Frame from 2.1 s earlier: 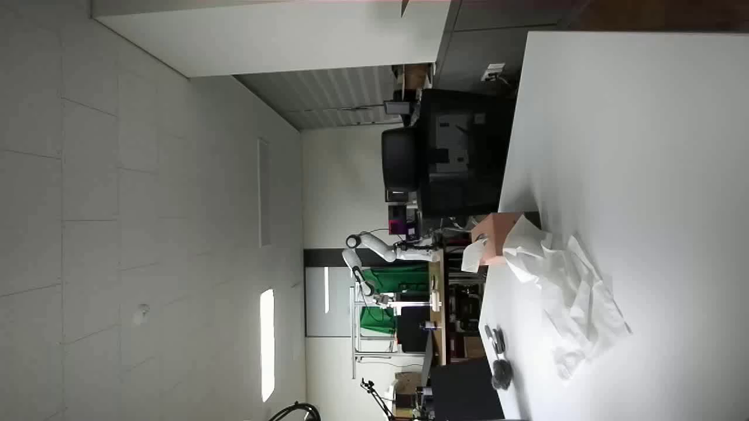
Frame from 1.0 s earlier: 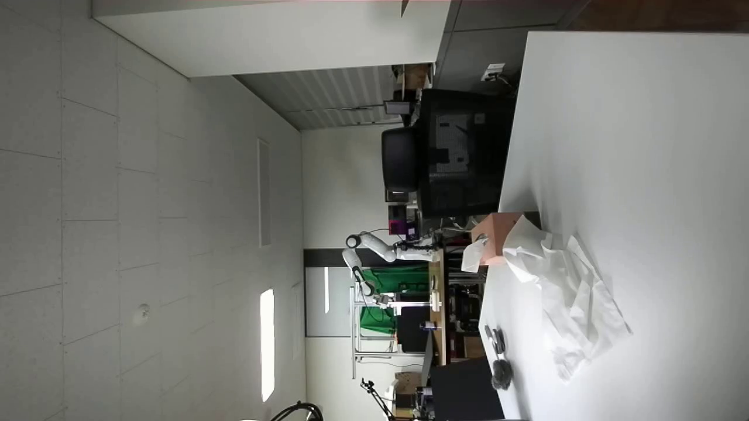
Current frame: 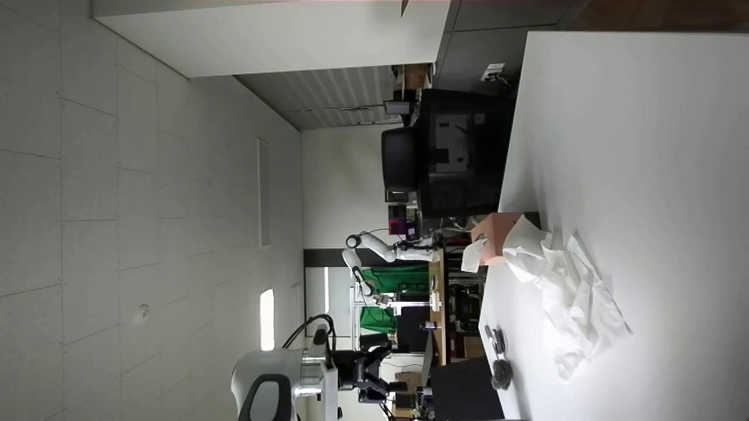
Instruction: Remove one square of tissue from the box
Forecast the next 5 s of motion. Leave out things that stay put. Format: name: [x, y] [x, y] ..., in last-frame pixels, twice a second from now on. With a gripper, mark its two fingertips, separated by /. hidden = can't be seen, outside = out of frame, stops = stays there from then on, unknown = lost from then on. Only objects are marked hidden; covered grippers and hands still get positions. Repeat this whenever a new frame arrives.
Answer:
black robot gripper: [393, 345]/[406, 387] [400, 309]/[403, 353] [400, 309]/[403, 353] [404, 306]/[407, 350] [410, 296]/[414, 338] [423, 268]/[431, 299] [429, 253]/[440, 284] [442, 252]/[454, 281] [457, 255]/[469, 284] [469, 259]/[482, 286] [470, 254]/[480, 271]

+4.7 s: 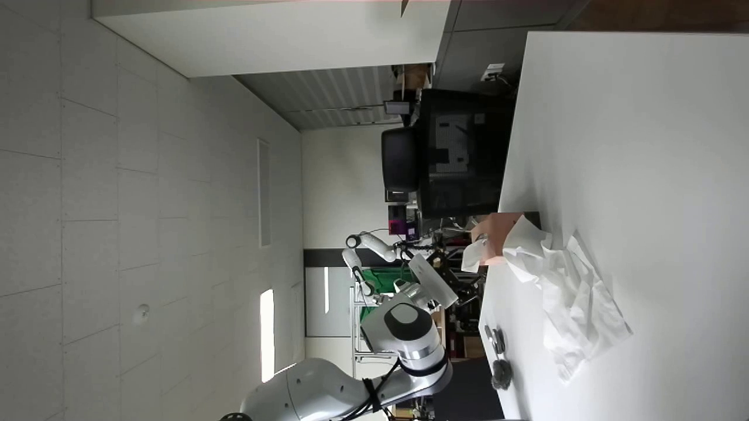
white tissue sheet: [475, 254] [475, 254] [470, 258] [464, 263] [458, 268] [445, 290] [441, 314] [463, 339] [507, 342] [510, 375] [524, 361]
black robot gripper: [470, 251]/[485, 277] [470, 257]/[476, 265] [457, 264]/[461, 270] [443, 271]/[446, 276] [428, 278]/[431, 282] [407, 293]/[408, 297] [394, 308]/[394, 312] [413, 320]/[410, 324] [452, 338]/[450, 342] [454, 346]/[450, 349] [481, 338]/[477, 340]

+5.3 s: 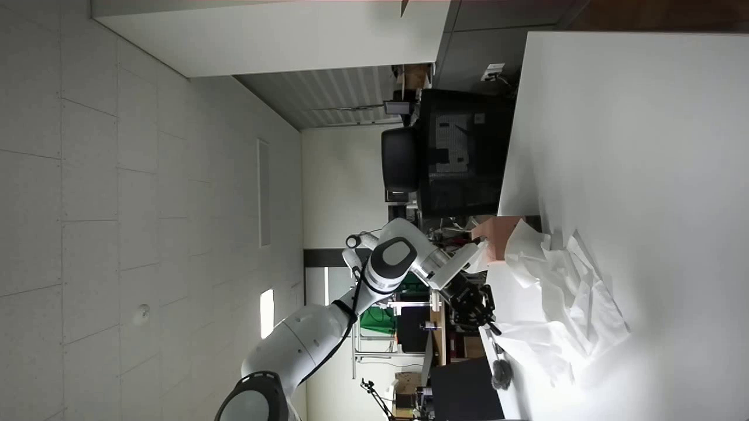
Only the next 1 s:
white tissue sheet: [534, 346] [544, 323] [540, 310]
black robot gripper: [500, 331]/[496, 333] [522, 296]/[519, 299] [512, 279]/[512, 299]

